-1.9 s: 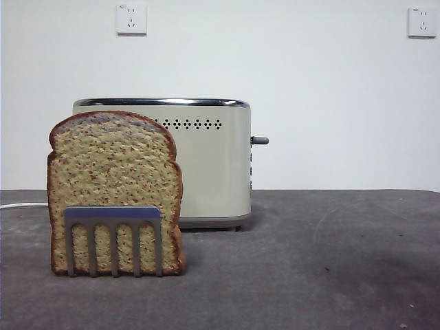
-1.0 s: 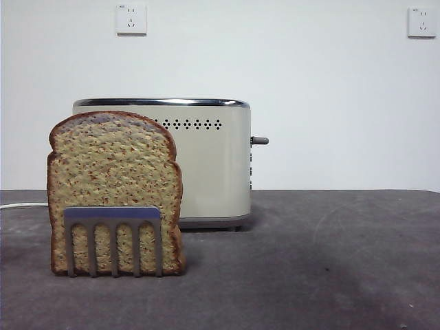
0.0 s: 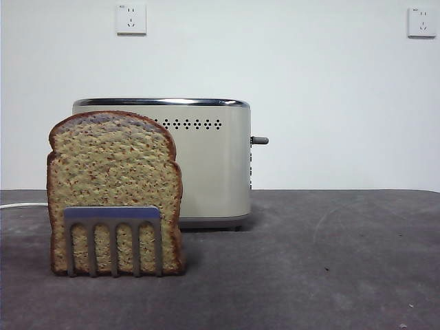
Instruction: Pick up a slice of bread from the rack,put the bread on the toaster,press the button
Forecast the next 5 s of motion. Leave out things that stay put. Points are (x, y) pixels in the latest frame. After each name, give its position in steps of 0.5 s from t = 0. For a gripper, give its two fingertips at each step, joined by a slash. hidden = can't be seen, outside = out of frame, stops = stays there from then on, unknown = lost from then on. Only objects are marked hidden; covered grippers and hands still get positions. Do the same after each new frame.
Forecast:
slice of bread: (115, 195) (115, 195) (115, 195) (115, 194) (123, 146) (147, 17) (144, 34) (154, 72) (162, 111) (162, 115) (162, 115)
left gripper: outside outside (108, 69)/(117, 85) (114, 144)/(124, 142) (120, 143)/(123, 141) outside outside (155, 49)/(157, 49) (169, 54)/(171, 57) (152, 12)/(169, 9) outside
right gripper: outside outside outside outside outside outside (417, 6)/(415, 3) (417, 6)/(415, 3) (395, 12)/(392, 8) (311, 52)/(311, 49) (277, 100)/(277, 97)

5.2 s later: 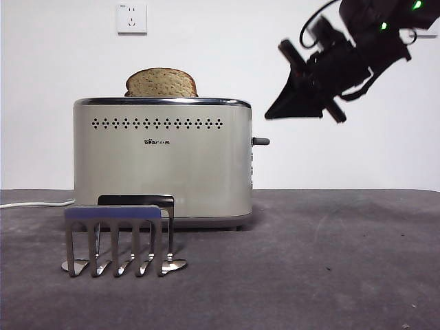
slice of bread: (162, 115) (162, 116) (161, 140) (159, 142) (159, 142) (159, 134) (159, 115) stops
gray toaster lever: (260, 142) (260, 142) (260, 167) (260, 175) (260, 174) (260, 164) (260, 141) stops
right gripper: (266, 118)/(266, 115) (261, 135)/(261, 133) (258, 161)/(258, 159) (258, 169)/(258, 166) (259, 168)/(259, 166) (274, 130)/(273, 127) (305, 22)/(303, 19) outside outside outside outside

